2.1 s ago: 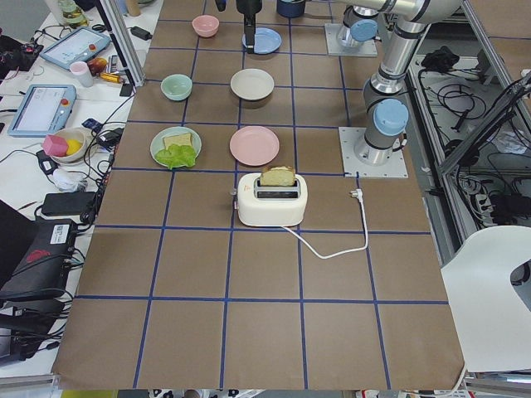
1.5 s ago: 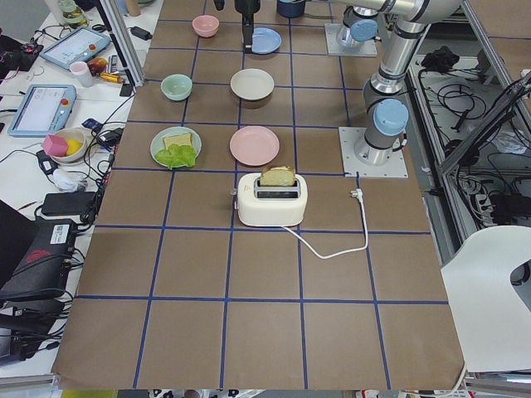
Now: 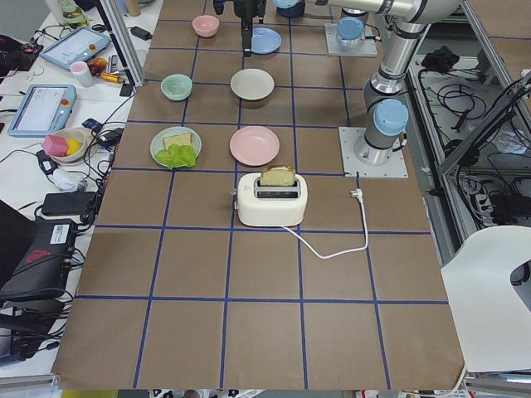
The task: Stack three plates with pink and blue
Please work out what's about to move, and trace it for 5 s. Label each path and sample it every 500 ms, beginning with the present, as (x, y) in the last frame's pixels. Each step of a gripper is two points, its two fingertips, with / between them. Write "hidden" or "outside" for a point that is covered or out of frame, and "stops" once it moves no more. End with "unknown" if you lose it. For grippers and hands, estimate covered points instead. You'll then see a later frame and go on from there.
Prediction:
robot's left gripper: (247, 57)/(248, 41) (246, 59)/(247, 43) (248, 63)/(250, 47) (253, 77)/(254, 62) (259, 95)/(259, 80) (258, 108)/(258, 93) (258, 120)/(258, 107) (255, 126)/(255, 117) (254, 130)/(254, 122) (255, 131)/(255, 128) (255, 134)/(255, 133)
robot's right gripper: (263, 26)/(265, 18) (264, 31)/(266, 24) (265, 33)/(266, 27) (265, 35)/(266, 29) (266, 34)/(266, 31) (265, 34)/(265, 33) (265, 33)/(265, 33) (262, 29)/(262, 29) stops

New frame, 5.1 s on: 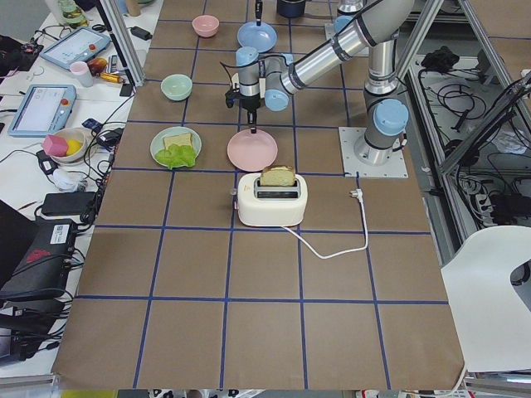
pink plate: (252, 150) (245, 132) (241, 114) (242, 94) (246, 83) (250, 78) stops
robot's left gripper: (254, 133)/(254, 132) (249, 120)/(249, 120) (246, 99)/(246, 99) (248, 80)/(248, 80) (251, 70)/(252, 70) stops

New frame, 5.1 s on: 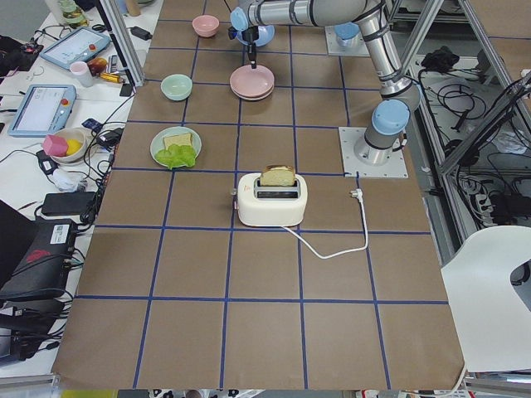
blue plate: (255, 32) (254, 33) (254, 35) (253, 36) (248, 42) (245, 50) (248, 60) (252, 69) (253, 76) (253, 79) (252, 82)
robot's left gripper: (255, 69)/(255, 69) (254, 68)/(254, 66) (250, 59)/(251, 52) (242, 49)/(244, 41) (242, 55)/(245, 45) (251, 66)/(255, 56) (254, 65)/(258, 53) (257, 57)/(260, 43) (258, 57)/(261, 43) (257, 60)/(259, 46) (257, 62)/(260, 48)
robot's right gripper: (258, 20)/(258, 20) (258, 20)/(258, 20) (259, 19)/(259, 18) (258, 24)/(258, 24) (255, 30)/(255, 30) (253, 39)/(254, 39) (259, 56)/(259, 55) (260, 57)/(260, 57) (262, 62)/(262, 62) (257, 62)/(260, 57) (237, 29)/(240, 19)

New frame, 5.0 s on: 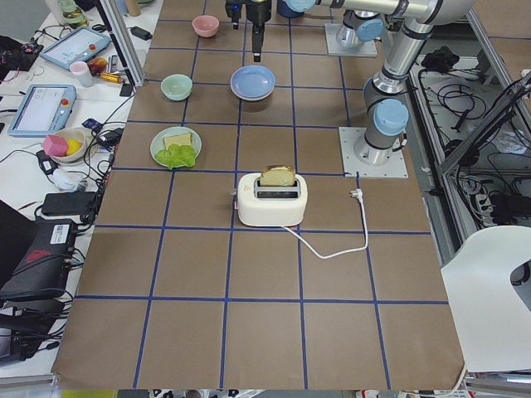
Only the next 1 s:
robot's right gripper: (238, 31)/(240, 21) outside outside

